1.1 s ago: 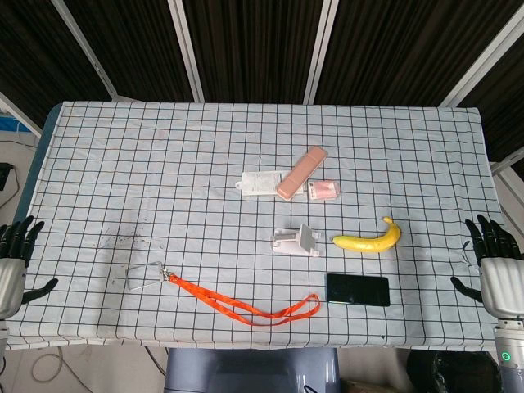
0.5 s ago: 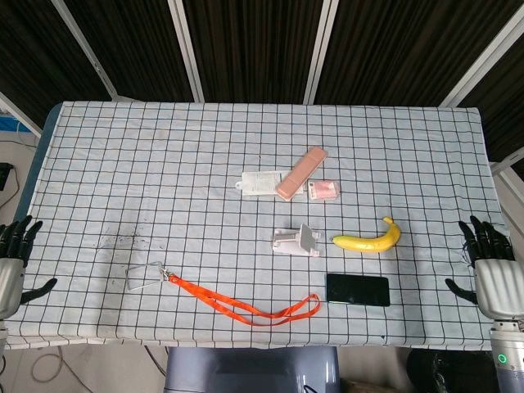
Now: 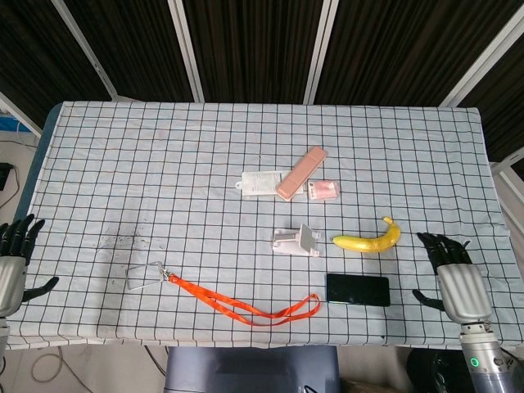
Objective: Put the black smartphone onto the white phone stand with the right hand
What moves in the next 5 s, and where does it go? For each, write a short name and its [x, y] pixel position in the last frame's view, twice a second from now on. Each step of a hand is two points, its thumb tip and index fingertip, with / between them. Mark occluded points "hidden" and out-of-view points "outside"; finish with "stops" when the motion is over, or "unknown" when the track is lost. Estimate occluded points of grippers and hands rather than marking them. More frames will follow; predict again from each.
black smartphone: [358, 290] [358, 290] [358, 290] [358, 290] [358, 290] [358, 290] [358, 290] [357, 289] [354, 287] [352, 261] [348, 222]
right robot hand: [413, 291]/[418, 234] [378, 315]/[372, 263] [364, 316]/[356, 269] [360, 310]/[355, 266] [361, 307]/[356, 266] [360, 306]/[356, 270] [359, 306]/[357, 272] [358, 305]/[357, 272] [356, 303]/[355, 270] [353, 279]/[356, 250] [346, 240]/[353, 215]

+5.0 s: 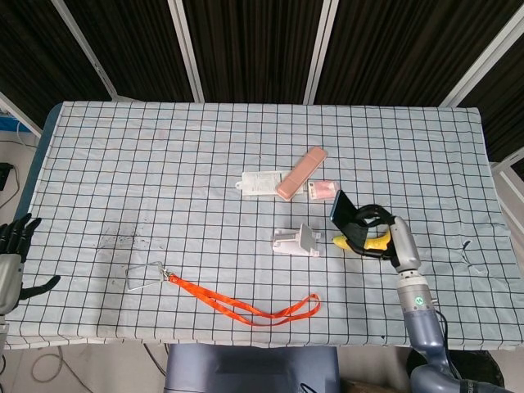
black smartphone: [350, 222] [330, 217] [315, 223] [310, 226] [309, 227] [309, 231] [309, 230] [308, 231] stops
right robot hand: [347, 241]/[355, 215] [330, 237]/[333, 210] [314, 243]/[318, 215] [309, 244]/[313, 218] [309, 245]/[312, 220] [307, 248]/[311, 223] [306, 247]/[311, 223] [306, 248]/[311, 223] [303, 254]/[316, 217] [309, 258]/[333, 207] [350, 265]/[369, 210]

